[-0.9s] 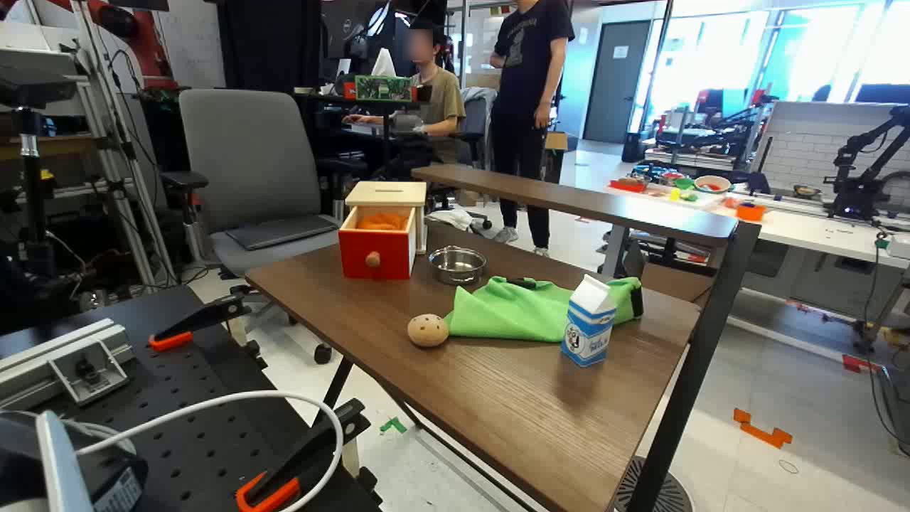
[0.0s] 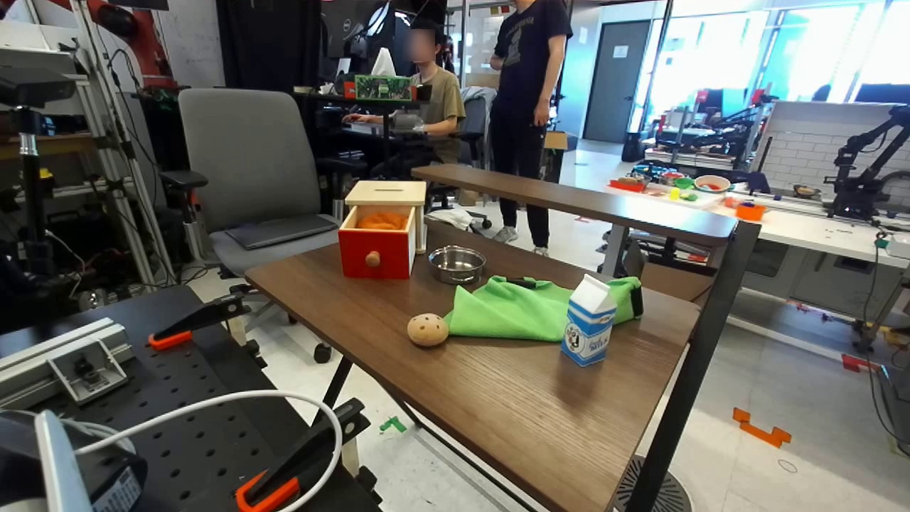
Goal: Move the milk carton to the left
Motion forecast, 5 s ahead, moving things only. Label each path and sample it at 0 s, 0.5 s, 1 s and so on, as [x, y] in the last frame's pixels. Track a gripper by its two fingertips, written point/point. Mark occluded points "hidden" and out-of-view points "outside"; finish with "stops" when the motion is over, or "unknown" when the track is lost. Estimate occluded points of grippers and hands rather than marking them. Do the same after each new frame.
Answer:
gripper: outside/[266, 11] [461, 49]/[424, 62] [603, 152]/[554, 153] [613, 162]/[565, 162] [604, 234]/[557, 225] [604, 290]/[550, 274] [605, 303]/[541, 284] [597, 323]/[539, 298] [602, 317]/[547, 293] [608, 319]/[553, 295] [612, 323]/[565, 302]

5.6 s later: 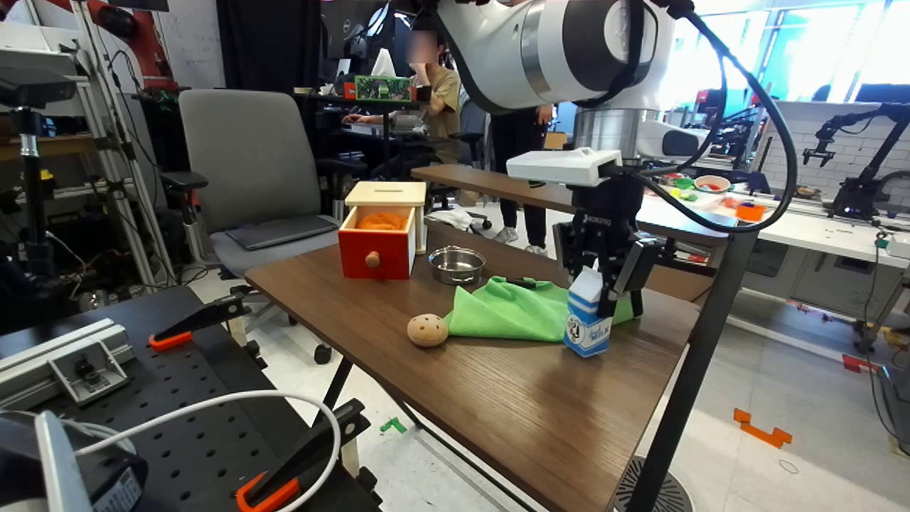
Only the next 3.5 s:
blue and white milk carton: [589, 313] [559, 253] [484, 218] [428, 224] [401, 248] [373, 273] [381, 282] [384, 283]
gripper: [605, 319]/[581, 307] [589, 256]/[565, 249] [502, 215]/[483, 210] [414, 219]/[397, 215] [383, 248]/[366, 244] [383, 273]/[366, 267] [393, 283]/[375, 276] [409, 260]/[373, 248]

